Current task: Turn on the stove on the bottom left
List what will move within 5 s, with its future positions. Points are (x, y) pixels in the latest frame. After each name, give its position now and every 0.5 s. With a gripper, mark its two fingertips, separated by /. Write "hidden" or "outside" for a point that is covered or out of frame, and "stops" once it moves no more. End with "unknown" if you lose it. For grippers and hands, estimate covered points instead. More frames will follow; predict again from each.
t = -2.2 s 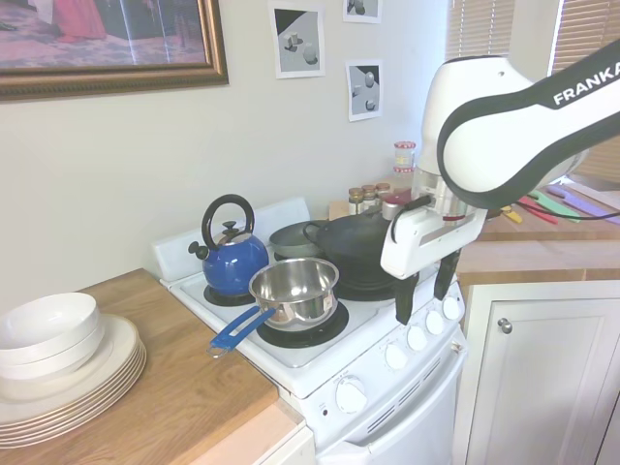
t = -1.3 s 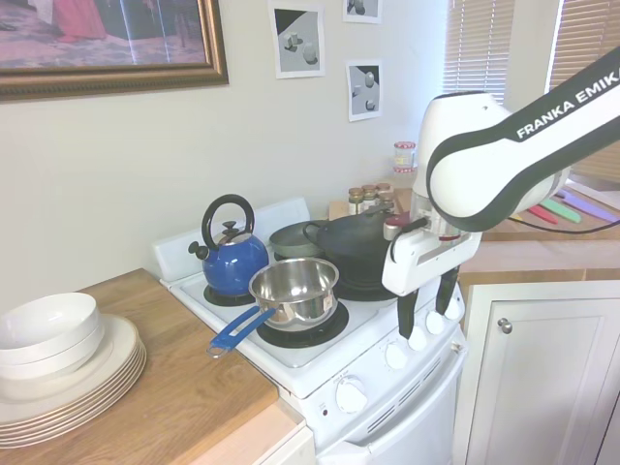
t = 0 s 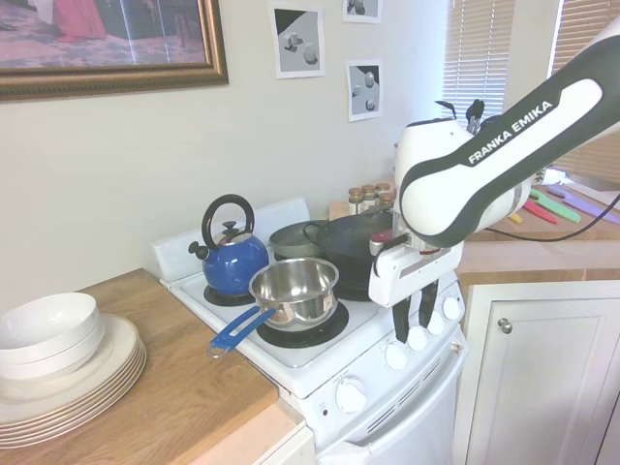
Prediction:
gripper: (424, 319)/(403, 333) (418, 329)/(408, 336) (414, 339)/(414, 339) (414, 341)/(414, 341) (412, 344)/(412, 344) (406, 342)/(406, 342) (403, 340)/(403, 340) (400, 340)/(400, 340) (397, 341)/(397, 341) (392, 347)/(392, 347) (388, 350)/(388, 350)

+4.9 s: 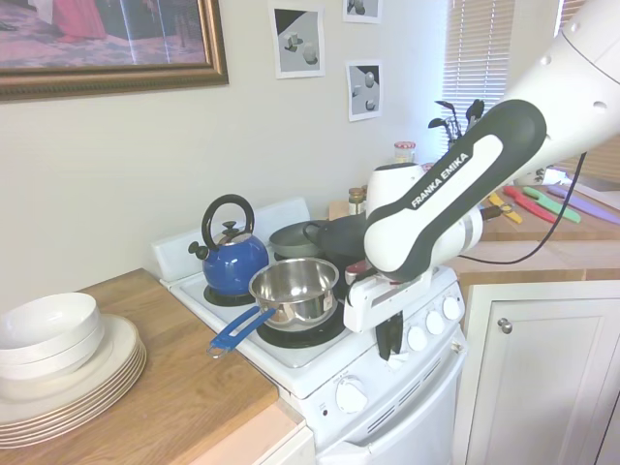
gripper: (388, 350)/(388, 350) (389, 341)/(389, 341) (393, 342)/(393, 342) (393, 347)/(393, 347) (392, 345)/(392, 345) (392, 346)/(392, 346) (392, 349)/(392, 349) (392, 369)/(392, 369) (398, 368)/(398, 368) (397, 368)/(397, 368) (393, 373)/(393, 373)

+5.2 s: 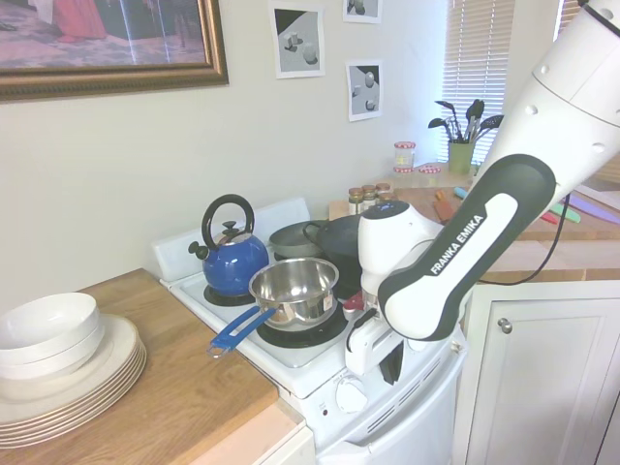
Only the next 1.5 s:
gripper: (392, 373)/(392, 373) (400, 371)/(400, 371) (407, 358)/(407, 358) (405, 347)/(404, 348)

